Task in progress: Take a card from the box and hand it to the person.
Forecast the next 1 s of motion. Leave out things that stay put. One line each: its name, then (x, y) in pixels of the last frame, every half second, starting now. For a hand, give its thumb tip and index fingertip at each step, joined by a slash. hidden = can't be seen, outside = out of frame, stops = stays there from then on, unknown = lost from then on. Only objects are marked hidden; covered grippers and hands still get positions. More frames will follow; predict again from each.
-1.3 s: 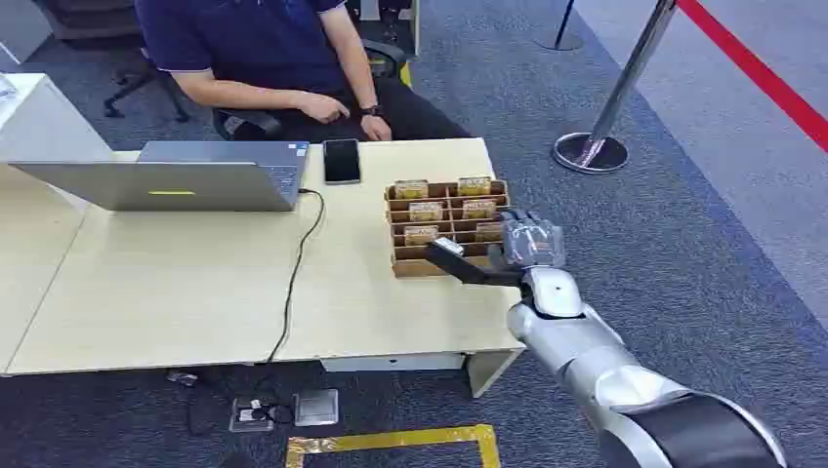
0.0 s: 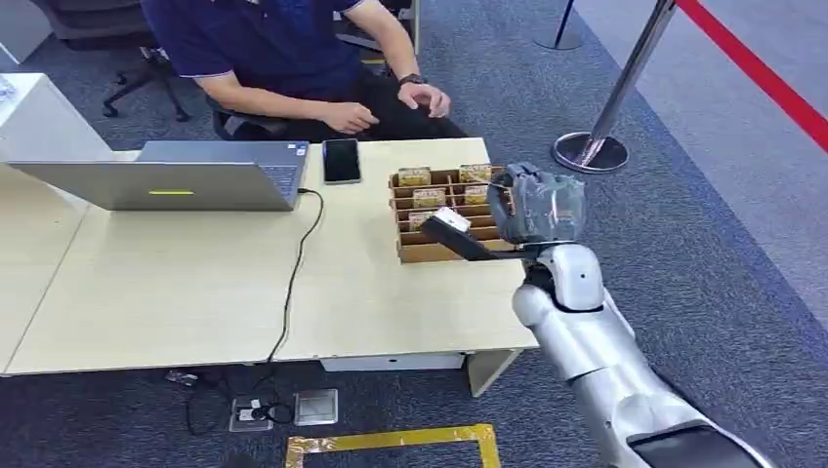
small yellow printed card: (499, 187) (449, 87) (446, 85)
five-fingered robot hand: (494, 191)/(501, 178) (456, 96)/(456, 82) (453, 92)/(452, 76)
human hand on the right: (415, 107)/(433, 112) (382, 53)/(428, 75) (414, 79)/(447, 70)

